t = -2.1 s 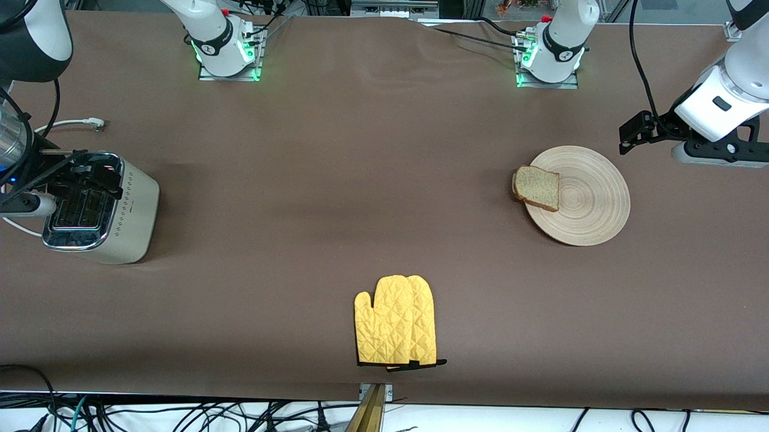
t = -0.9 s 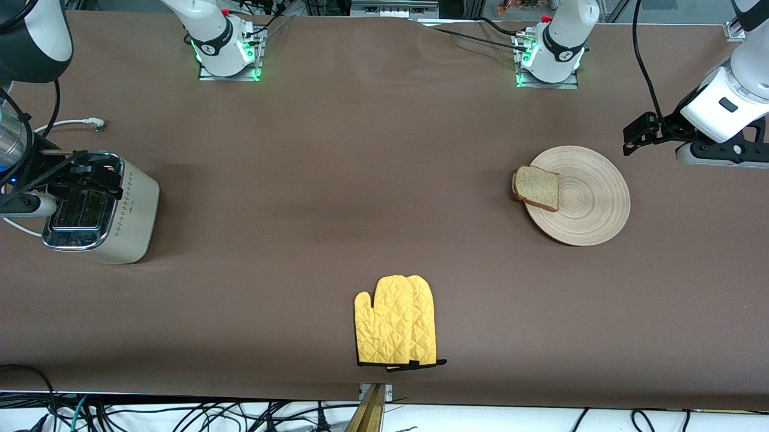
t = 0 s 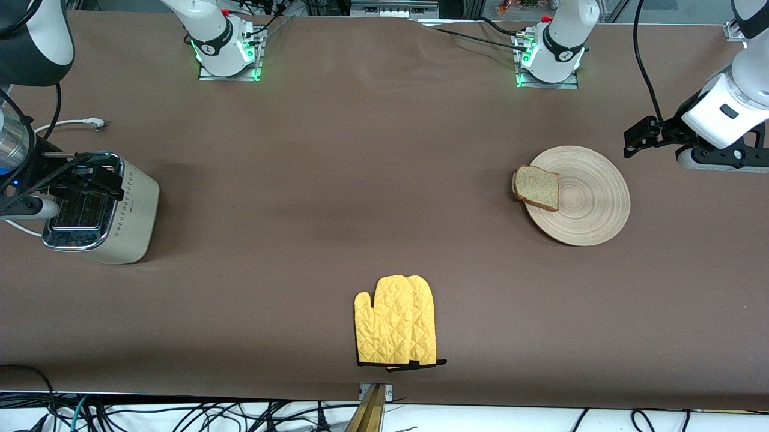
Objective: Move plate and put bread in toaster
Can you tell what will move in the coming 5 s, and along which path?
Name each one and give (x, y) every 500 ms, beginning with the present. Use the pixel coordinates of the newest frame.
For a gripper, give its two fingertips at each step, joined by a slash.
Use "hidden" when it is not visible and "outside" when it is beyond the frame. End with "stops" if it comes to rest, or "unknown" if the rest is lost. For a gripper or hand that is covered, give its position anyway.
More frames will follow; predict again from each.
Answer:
round wooden plate: (577, 196) (577, 196) (577, 196) (577, 196) (577, 196) (577, 196) (577, 196) (576, 196) (524, 199) (468, 204) (413, 208)
slice of bread: (536, 187) (536, 187) (536, 187) (536, 187) (536, 187) (536, 187) (536, 187) (534, 187) (483, 191) (429, 196) (375, 201)
robot's left gripper: (627, 153)/(674, 156) (664, 179)/(701, 176) (690, 188)/(710, 192) (667, 183)/(672, 192) (639, 192)/(639, 202) (623, 195)/(624, 206) (614, 197)/(615, 203) (612, 200)/(612, 201) (587, 209)/(587, 210) (511, 223)/(512, 224) (446, 216)/(447, 216)

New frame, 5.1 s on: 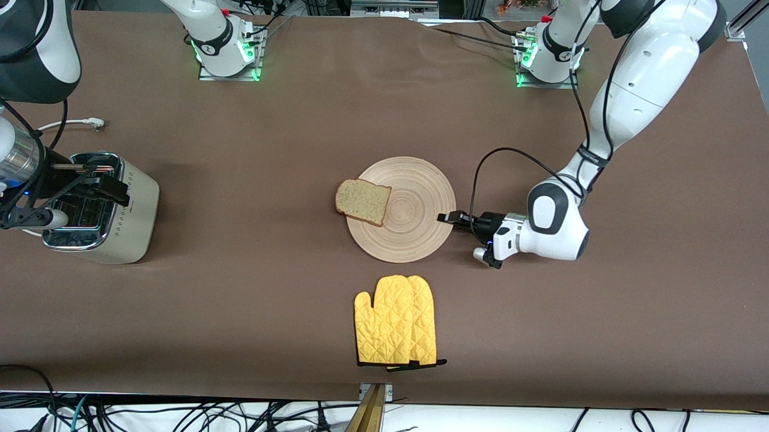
robot's left gripper: (440, 217)/(441, 218) (434, 217)/(438, 221) (472, 212)/(490, 229) (536, 208)/(568, 225) (592, 162)/(640, 175) (614, 157)/(663, 165) (613, 158)/(662, 166) (609, 159)/(656, 167) stops
robot's right gripper: (79, 201)/(125, 202) (79, 201)/(125, 202) (81, 202)/(126, 202) (201, 215)/(234, 212) (233, 219)/(262, 218) (284, 221)/(309, 221) (311, 211)/(333, 211) (324, 203)/(344, 203) (331, 201)/(347, 200) (343, 201)/(347, 201) (344, 202)/(347, 202)

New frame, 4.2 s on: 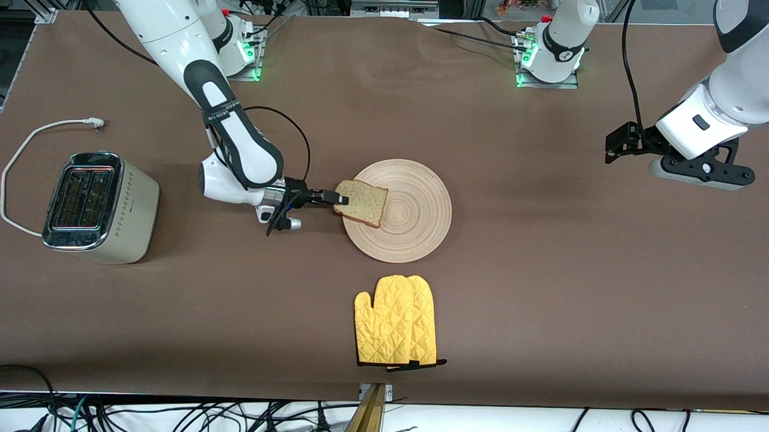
slice of bread: (361, 203) (360, 205) (360, 207) (349, 214) (300, 216) (214, 202) (128, 173) (66, 160) (58, 170) (50, 181) (46, 191)
robot's right gripper: (337, 201)/(348, 200) (343, 201)/(347, 201) (344, 203)/(347, 203) (339, 207)/(342, 207) (292, 214)/(294, 214) (201, 202)/(203, 202) (109, 173)/(112, 173) (34, 153)/(38, 153) (2, 161)/(7, 161) (23, 183)/(26, 183) (26, 188)/(30, 188)

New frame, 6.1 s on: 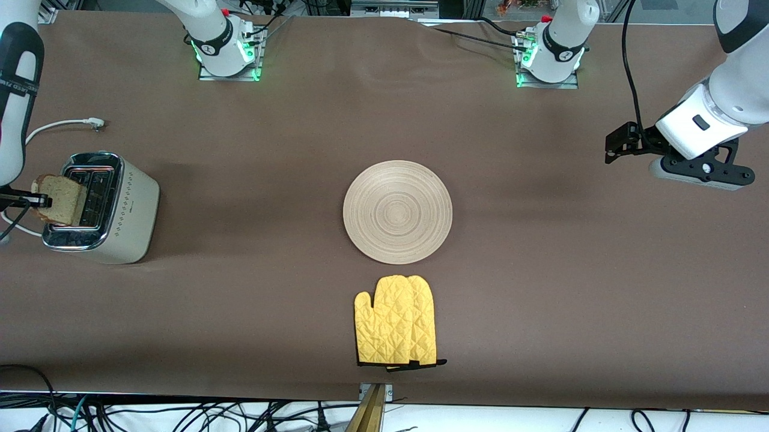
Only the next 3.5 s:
robot's right gripper: (46, 202)/(51, 202) (47, 207)/(62, 208) (26, 210)/(67, 214) (71, 226)/(112, 222) (111, 230)/(152, 221) (90, 216)/(137, 218) (73, 192)/(118, 194) (80, 181)/(124, 182)

